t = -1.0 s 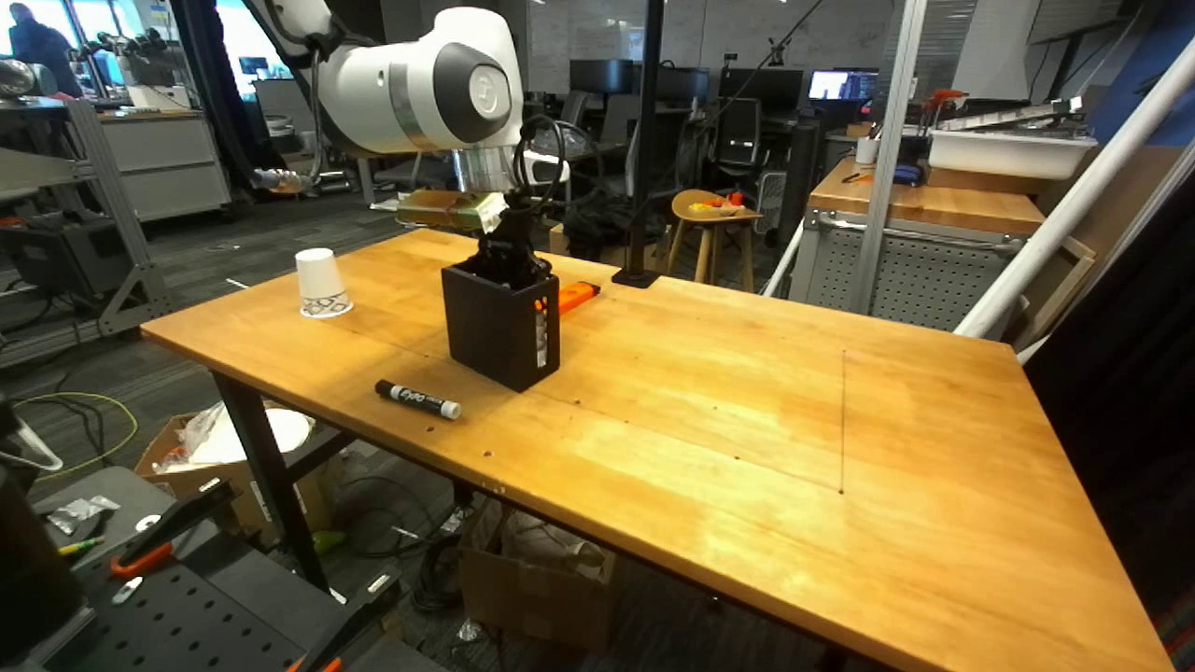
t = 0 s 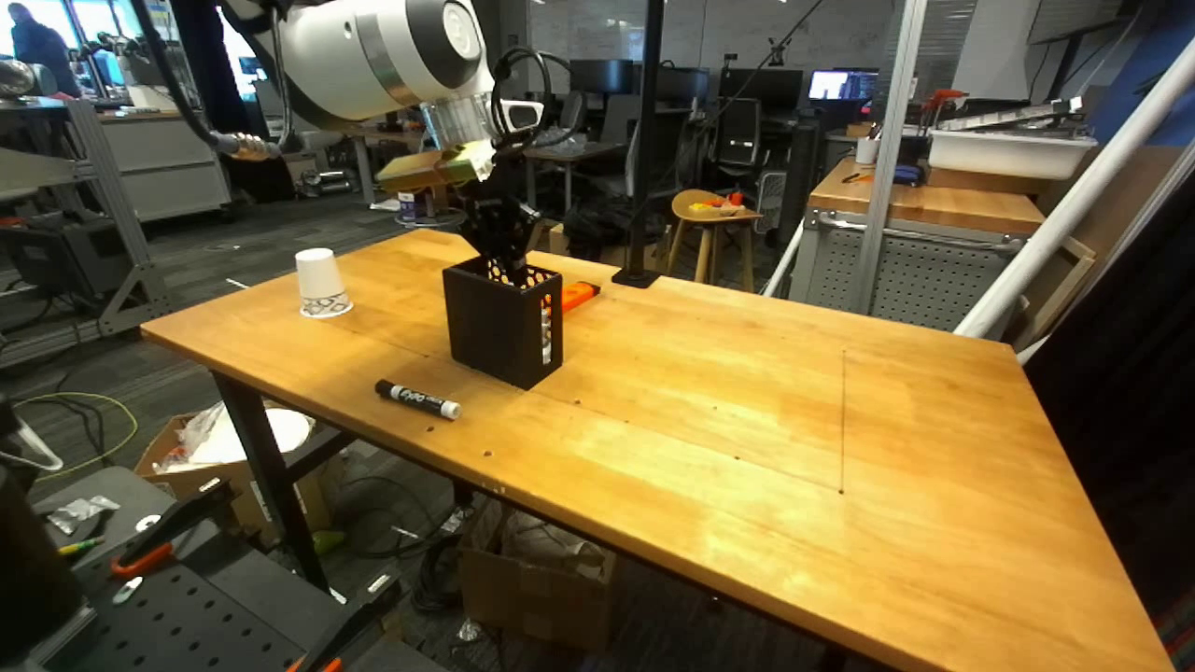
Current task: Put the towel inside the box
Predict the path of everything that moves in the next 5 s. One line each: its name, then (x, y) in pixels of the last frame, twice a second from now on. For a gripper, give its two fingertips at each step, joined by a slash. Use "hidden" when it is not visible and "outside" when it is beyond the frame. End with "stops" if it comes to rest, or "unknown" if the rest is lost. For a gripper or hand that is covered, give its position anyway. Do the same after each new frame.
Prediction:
gripper: (522, 286)/(520, 286) (526, 267)/(525, 267) (513, 256)/(511, 257) (502, 262)/(501, 263) (512, 274)/(510, 274) (513, 289)/(511, 289) (510, 300)/(508, 300) (486, 301)/(484, 301) (478, 303)/(476, 302) (493, 303)/(491, 302) (499, 307)/(498, 307)

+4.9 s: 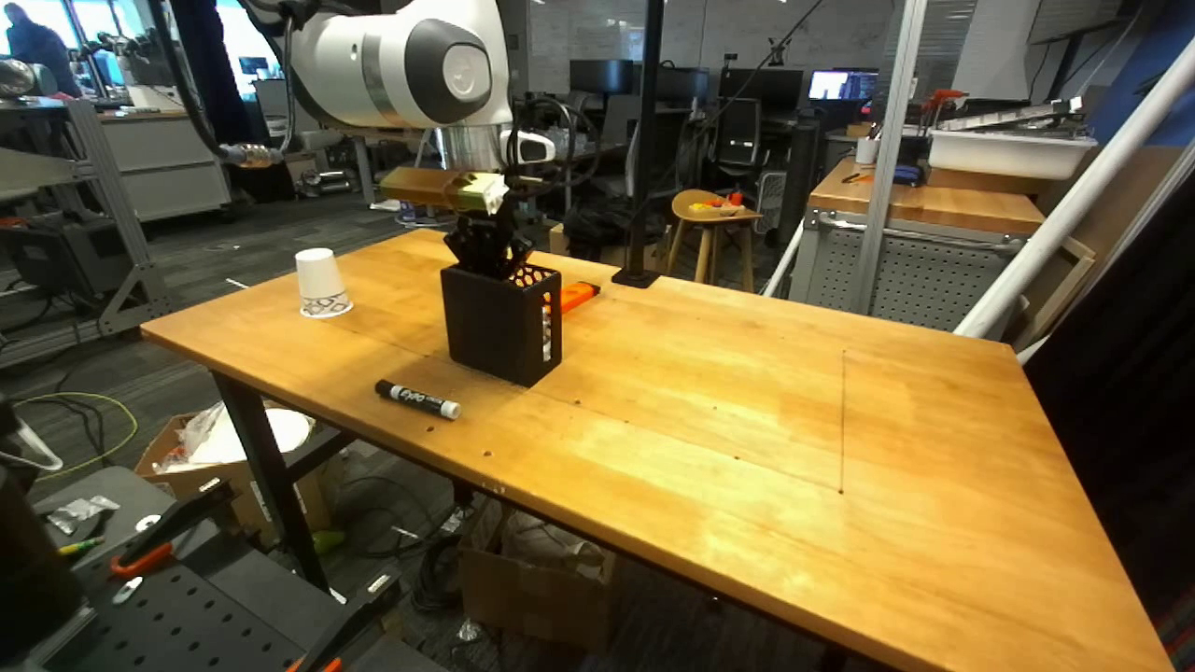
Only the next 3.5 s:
gripper: (499, 305)/(497, 305) (500, 314)/(499, 314) (501, 325)/(500, 325) (506, 328)/(504, 327) (520, 313)/(518, 312) (552, 269)/(550, 269) (548, 225)/(540, 222) (544, 224)/(528, 216)

